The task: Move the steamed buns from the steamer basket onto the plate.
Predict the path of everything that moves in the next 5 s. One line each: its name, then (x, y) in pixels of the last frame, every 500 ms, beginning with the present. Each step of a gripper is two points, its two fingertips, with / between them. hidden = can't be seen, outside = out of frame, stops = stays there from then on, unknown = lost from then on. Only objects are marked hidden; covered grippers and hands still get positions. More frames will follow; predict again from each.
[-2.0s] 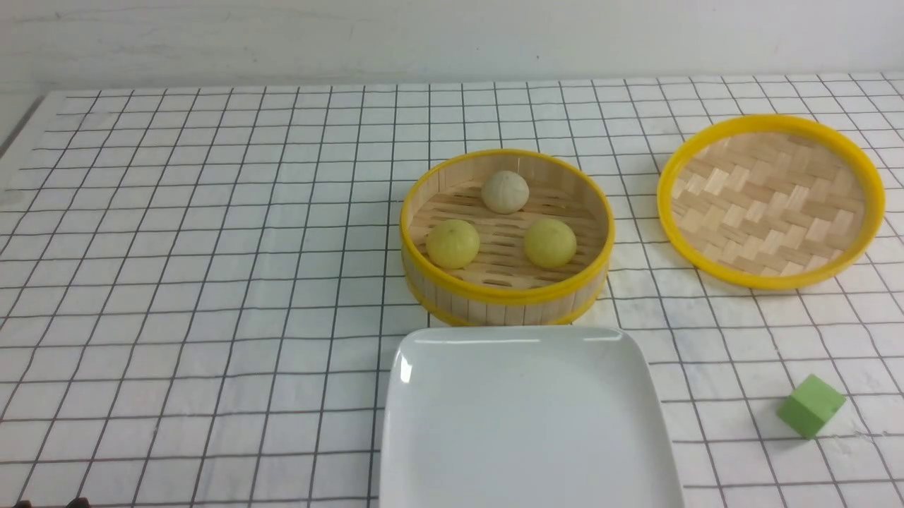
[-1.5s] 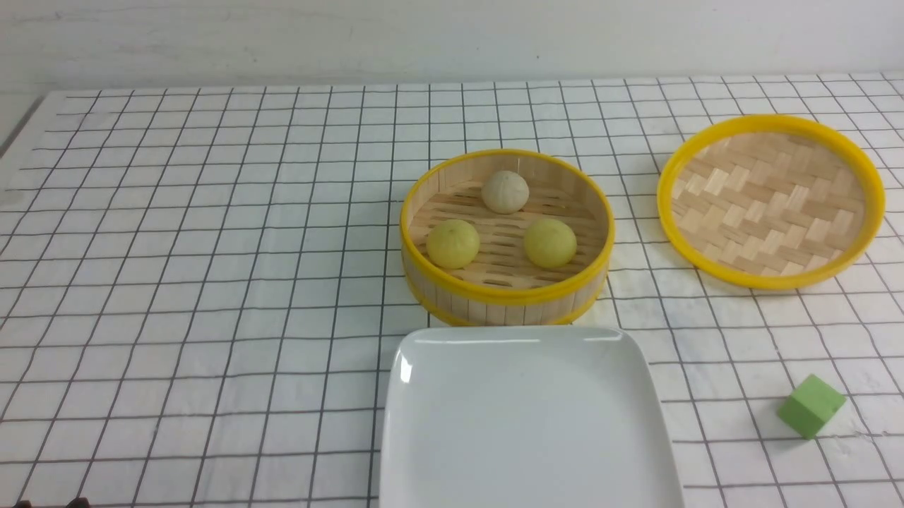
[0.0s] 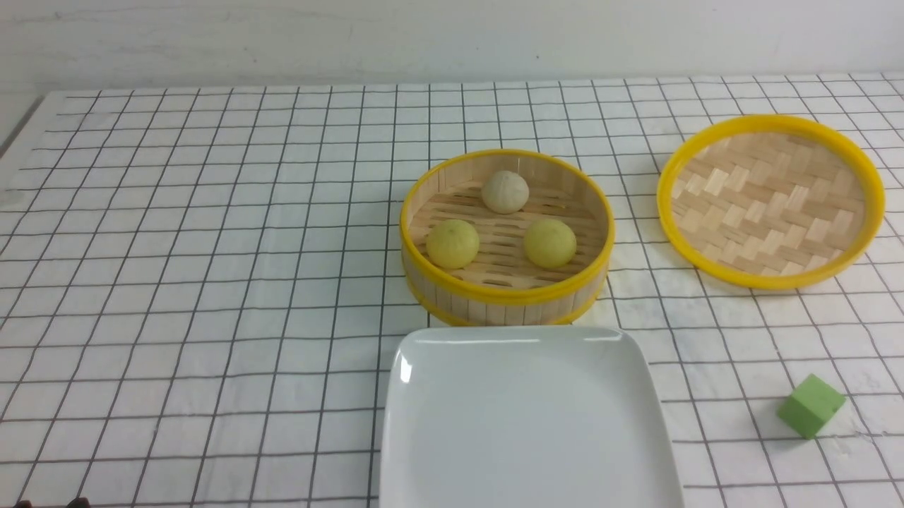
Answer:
robot's left gripper: outside outside outside (46, 488)/(94, 480) (33, 443)/(64, 426) (19, 440)/(72, 445) (43, 335)/(101, 343) (122, 274)/(173, 285) (125, 262)/(175, 270) stops
robot's right gripper: outside outside outside outside outside outside (846, 186)/(860, 173) (685, 96)/(697, 88) (550, 228)/(561, 214) (535, 229)/(554, 207) (540, 240)/(559, 218)

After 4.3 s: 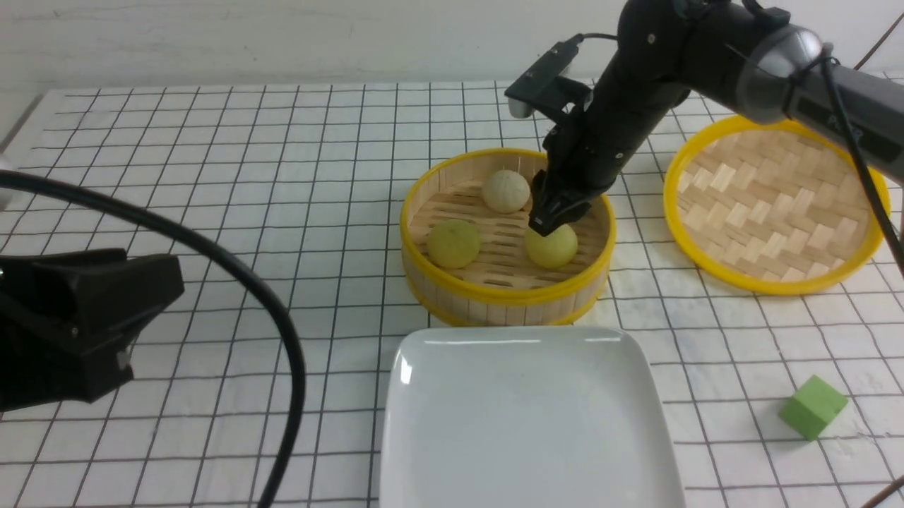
yellow steamed bun: (549, 243) (551, 245) (551, 242) (569, 170) (584, 149) (591, 268) (597, 380) stops
robot's left gripper: (128, 263)/(177, 272) (128, 263)/(177, 272) (128, 263)/(177, 271) (126, 261)/(175, 269) (121, 248)/(171, 255) (122, 249)/(172, 255) (123, 249)/(172, 255) (123, 249)/(172, 255) (121, 250)/(171, 257) (127, 258)/(176, 265) (134, 268)/(182, 276)
robot's right gripper: (535, 228)/(550, 210) (541, 230)/(560, 206) (541, 247)/(557, 229) (571, 150)/(572, 149) (587, 150)/(588, 149) (625, 364)/(627, 362) (593, 375)/(594, 373) (574, 390)/(607, 355) (549, 222)/(587, 193) (553, 94)/(592, 72) (506, 189)/(535, 172)

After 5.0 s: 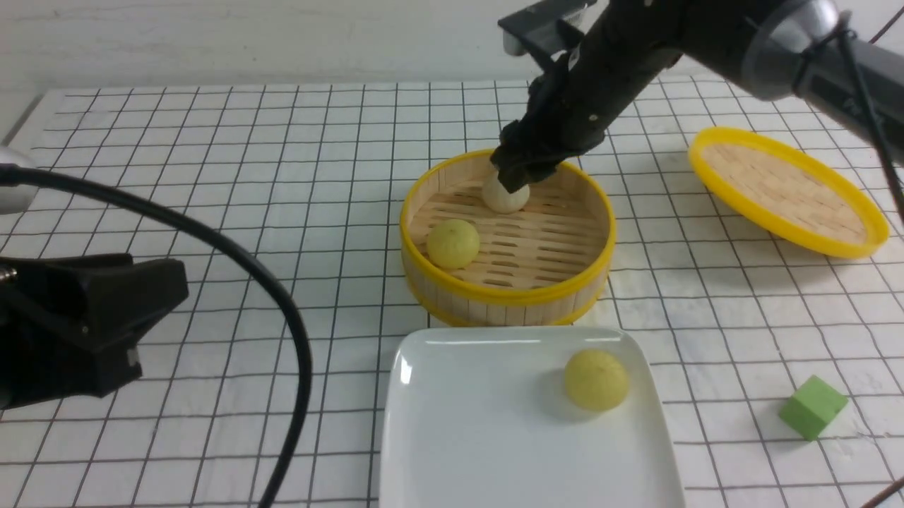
white steamed bun: (506, 192) (506, 192) (506, 192) (511, 190) (562, 78) (558, 159) (538, 290) (523, 392) (525, 385) (528, 397) (528, 401)
robot's left gripper: (133, 267)/(181, 275) (134, 272)/(182, 281) (138, 279)/(186, 288) (133, 281)/(181, 291) (132, 282)/(180, 293) (137, 299)/(185, 309) (149, 331)/(195, 340) (147, 327)/(193, 335) (147, 327)/(193, 335) (147, 327)/(193, 335) (137, 311)/(184, 319)
robot's right gripper: (507, 183)/(536, 166) (496, 186)/(525, 167) (490, 195)/(517, 176) (512, 182)/(513, 181) (568, 67)/(569, 66) (562, 152)/(563, 151) (564, 357)/(565, 356) (524, 381)/(525, 379) (520, 369)/(522, 366) (500, 376)/(535, 329) (558, 122)/(608, 73)

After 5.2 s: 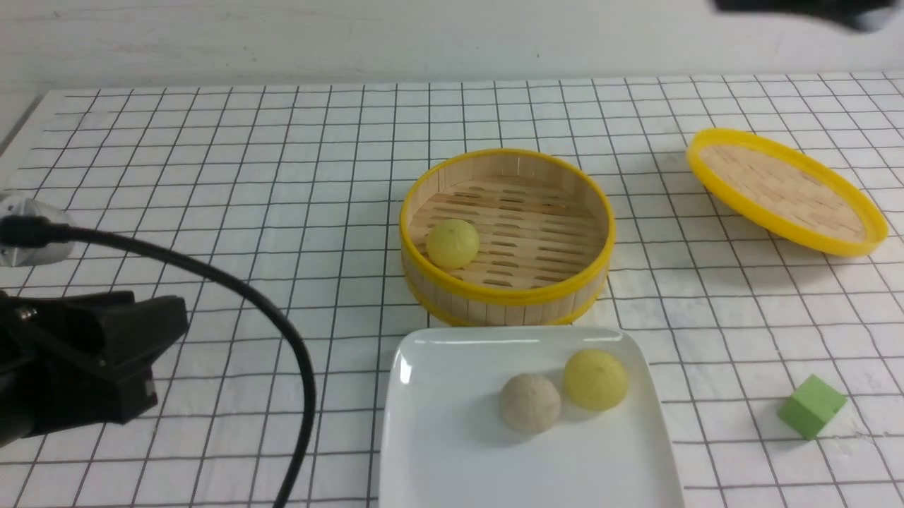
robot's left gripper: (134, 303)/(181, 310) (206, 214)/(246, 221) (235, 180)/(274, 193) (310, 136)/(345, 147) (397, 150)/(427, 156) (422, 207)/(449, 212) (435, 239)/(460, 245) (436, 207)/(460, 217) (430, 190)/(455, 201) (430, 160)/(456, 172) (458, 167)/(485, 184)

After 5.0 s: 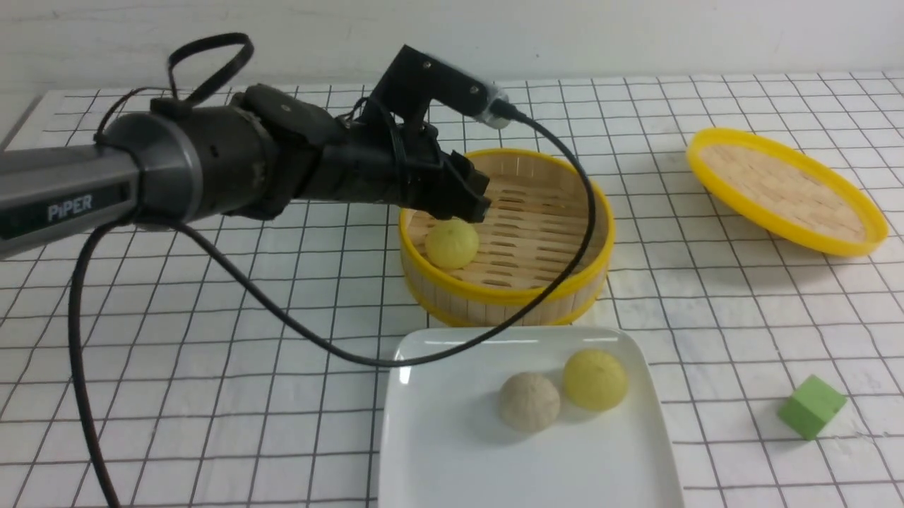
yellow steamed bun: (452, 244) (452, 244) (452, 244) (452, 203) (453, 102) (434, 234) (414, 367) (438, 396) (448, 389) (455, 387) (460, 388)
robot's left gripper: (458, 167)/(485, 184) (453, 207)/(479, 222) (449, 217)/(475, 232) (458, 230)/(460, 231) (461, 72)/(463, 73) (446, 115)/(448, 116) (425, 333)/(426, 334) (458, 360)/(460, 361) (455, 365)/(457, 366) (446, 350)/(470, 366) (441, 205)/(472, 224)

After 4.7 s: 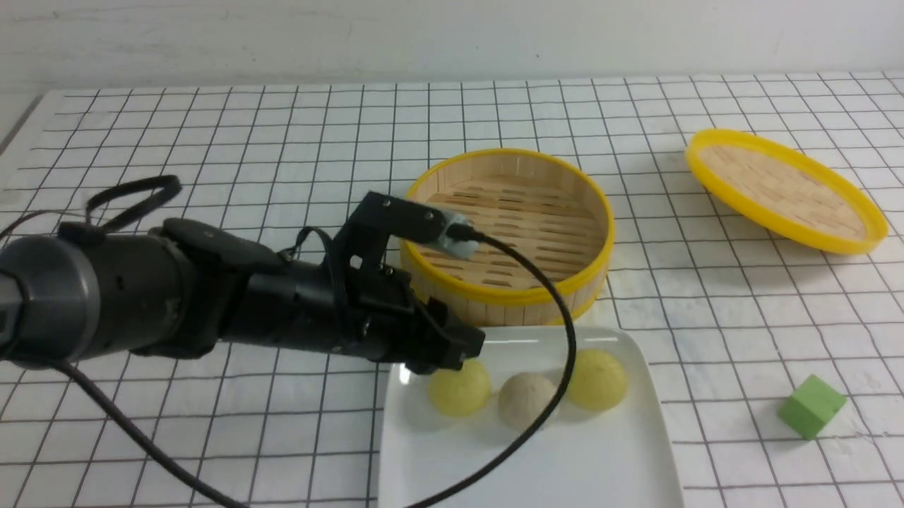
robot's left gripper: (452, 330)/(479, 343) (372, 95)/(412, 121) outside (31, 53)/(88, 75) (11, 56)/(61, 63) outside outside outside outside outside outside

